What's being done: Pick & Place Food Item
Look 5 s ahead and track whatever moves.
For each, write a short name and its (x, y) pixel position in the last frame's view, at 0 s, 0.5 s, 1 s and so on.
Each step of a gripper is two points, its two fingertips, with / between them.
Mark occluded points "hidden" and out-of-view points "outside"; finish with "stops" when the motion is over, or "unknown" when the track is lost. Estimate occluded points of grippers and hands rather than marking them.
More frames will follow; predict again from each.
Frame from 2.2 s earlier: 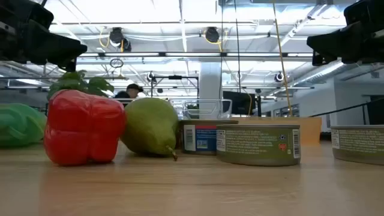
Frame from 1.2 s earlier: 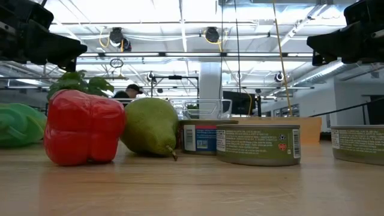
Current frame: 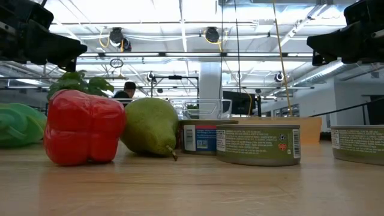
robot's left gripper: (86, 47)/(79, 43) (86, 47)/(79, 43) (86, 47)/(79, 43) (86, 47)/(79, 43) (86, 47)/(79, 43) (87, 48)/(80, 43) (88, 34)/(81, 27) (98, 49)/(97, 45) (92, 61)/(97, 54) (82, 75)/(95, 73) (50, 98)/(73, 101)

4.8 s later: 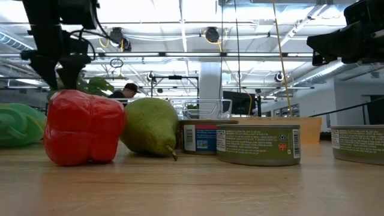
orange: hidden hidden hidden hidden hidden hidden (106, 79) (133, 70) (134, 95) (126, 97) (139, 99)
robot's left gripper: (56, 90)/(74, 95) (50, 115)/(77, 115) (60, 128)/(87, 125) (64, 129)/(87, 127) (64, 127)/(83, 126) (82, 102)/(98, 97) (97, 75)/(110, 68) (131, 69)/(142, 61) (120, 98)/(133, 92) (114, 97)/(128, 94) (132, 98)/(146, 94)

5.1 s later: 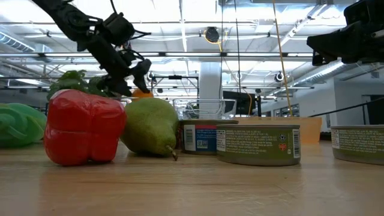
robot's left gripper: (135, 99)/(148, 95) (139, 103)/(152, 99) (141, 114)/(155, 111) (143, 114)/(157, 111) (145, 110)/(162, 108) (137, 84)/(152, 80) (108, 80)/(119, 73) (104, 99)/(114, 93) (122, 111)/(132, 110) (139, 104)/(150, 101) (141, 103)/(152, 100)

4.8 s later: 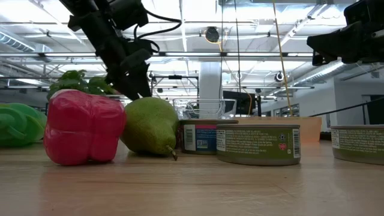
robot's left gripper: (142, 102)/(153, 99) (140, 104)/(151, 100) (136, 101)/(147, 95) (105, 100)/(115, 91) (73, 112)/(104, 101) (71, 141)/(107, 137) (61, 147)/(95, 147) (59, 147)/(89, 148) (61, 146)/(79, 148) (73, 120)/(89, 118) (100, 87)/(113, 81)

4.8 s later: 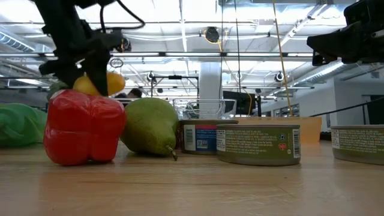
yellow potato: (99, 85) (113, 85) (127, 86) (128, 105) (127, 111) hidden hidden hidden hidden hidden hidden
robot's left gripper: (92, 100)/(106, 95) (109, 83)/(124, 77) (128, 90)/(140, 86) (130, 113)/(142, 110) (123, 113)/(136, 111) (121, 112)/(137, 110) (118, 109)/(136, 107) (131, 96)/(147, 92) (150, 81)/(162, 71) (138, 45)/(136, 20) outside

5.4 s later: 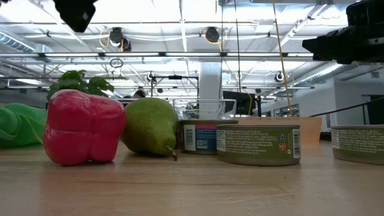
robot's left gripper: outside (101, 11)/outside (102, 28)/(83, 1) (104, 30)/(87, 4) (107, 35)/(96, 14) (107, 35)/(97, 15) (112, 36)/(103, 14) (132, 48)/(128, 31) (143, 85)/(148, 75) (147, 101)/(153, 97) (148, 104)/(154, 101)
robot's right gripper: (303, 56)/(303, 56) (310, 37)/(310, 37) (314, 16)/(314, 16) (313, 14)/(313, 14) (300, 28)/(300, 28) (294, 37)/(292, 45) (286, 41)/(284, 54) (285, 36)/(282, 49) (283, 47)/(280, 56) stops

